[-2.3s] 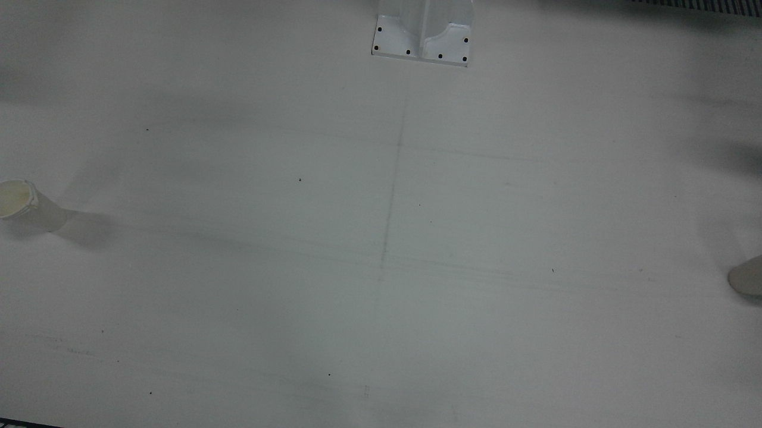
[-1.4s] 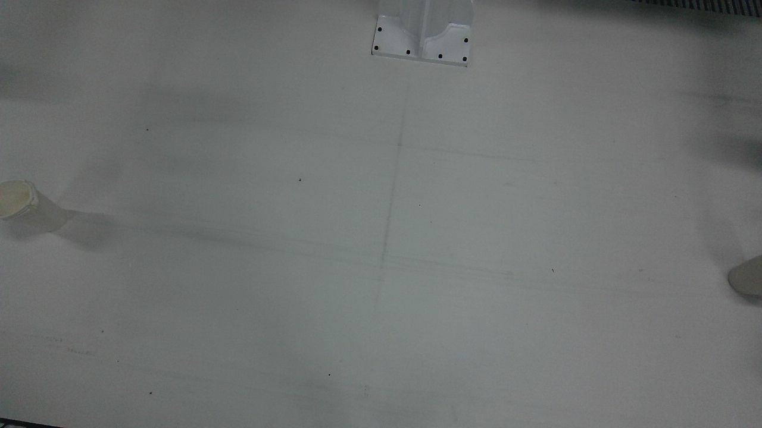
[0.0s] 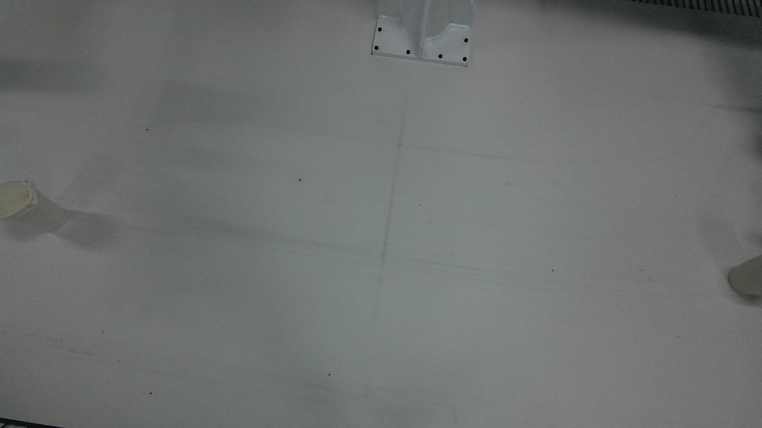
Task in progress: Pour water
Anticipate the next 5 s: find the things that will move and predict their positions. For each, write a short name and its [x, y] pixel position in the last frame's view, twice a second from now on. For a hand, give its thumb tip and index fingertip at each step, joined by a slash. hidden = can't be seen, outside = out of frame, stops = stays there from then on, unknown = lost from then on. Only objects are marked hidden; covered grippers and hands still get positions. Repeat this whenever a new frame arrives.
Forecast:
right robot hand: outside outside outside outside outside outside [742, 226]/[755, 288] [740, 241]/[755, 290] [737, 258]/[755, 293] [735, 274]/[755, 296] [741, 267]/[759, 290]

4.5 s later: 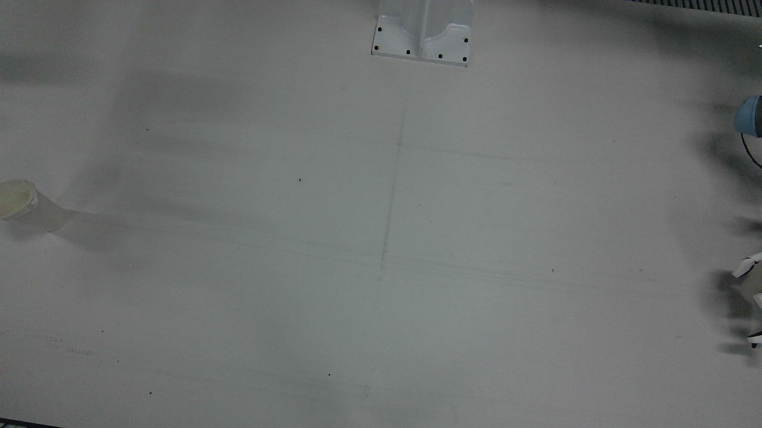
stacked white paper cups: [31, 206] [31, 206] [31, 206] [31, 206] [31, 207] [29, 204] [18, 188] [6, 172] [34, 143] [94, 105] [181, 112]
beige mug: [760, 278] [760, 275] [761, 271] hidden hidden hidden hidden [719, 229] [623, 216] [457, 194] [447, 190]
left robot hand: outside outside [11, 160]/[0, 212] [35, 170]/[17, 220] [58, 180]/[33, 228] [73, 189]/[43, 232] [47, 193]/[25, 218] [21, 197]/[8, 204] [58, 182]/[43, 171] [145, 152]/[119, 124] [215, 147]/[205, 140]
right robot hand: [735, 275]/[755, 296] [741, 267]/[758, 291] [747, 260]/[761, 285] outside outside outside outside [680, 222]/[695, 246] [591, 211]/[597, 232] [437, 192]/[427, 207] [427, 188]/[418, 203]

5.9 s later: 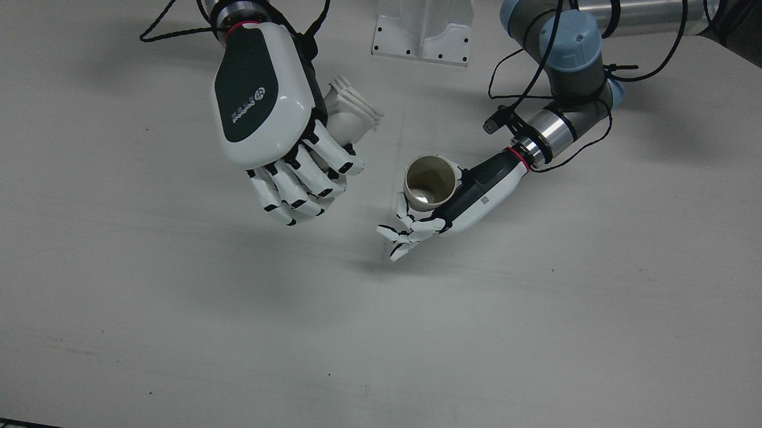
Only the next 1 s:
stacked white paper cups: [337, 125] [158, 126] [24, 127]
beige mug: [430, 184] [510, 208] [570, 226]
left robot hand: [342, 138]/[360, 169] [182, 148]/[169, 155] [63, 156]/[26, 145]
right robot hand: [411, 181]/[401, 195] [486, 199]/[483, 218] [543, 213]/[544, 235]

